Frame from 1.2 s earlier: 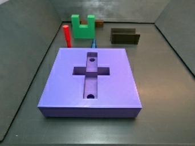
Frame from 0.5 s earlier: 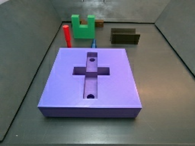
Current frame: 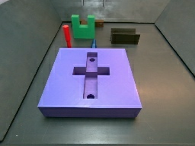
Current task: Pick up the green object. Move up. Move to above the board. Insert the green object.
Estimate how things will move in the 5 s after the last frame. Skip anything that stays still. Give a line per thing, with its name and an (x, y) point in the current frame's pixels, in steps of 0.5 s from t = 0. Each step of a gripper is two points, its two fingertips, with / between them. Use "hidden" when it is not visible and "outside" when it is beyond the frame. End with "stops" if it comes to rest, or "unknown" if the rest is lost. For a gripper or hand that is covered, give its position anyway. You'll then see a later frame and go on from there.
green U-shaped block: (83, 27) (83, 27) (83, 27) (84, 27) (85, 26) (85, 25) (84, 26) (84, 22) (83, 13) hidden hidden
gripper: (103, 6)/(83, 5) (105, 18)/(86, 17) (101, 22)/(83, 21) (101, 24)/(83, 22) (96, 25)/(89, 24) (97, 23)/(89, 23) (96, 25)/(88, 24) (95, 25)/(87, 24) (96, 9)/(87, 9) outside outside

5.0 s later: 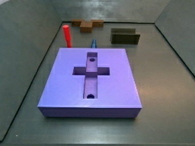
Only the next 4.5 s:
green U-shaped block: hidden hidden hidden hidden (86, 12) (94, 37) (102, 48) (95, 51) (96, 55) (96, 56)
gripper: outside outside outside outside (113, 6)/(95, 5) (117, 34)/(101, 33) (127, 46)/(112, 45) (115, 49)/(100, 48) (117, 54)/(103, 54) (117, 53)/(103, 53)

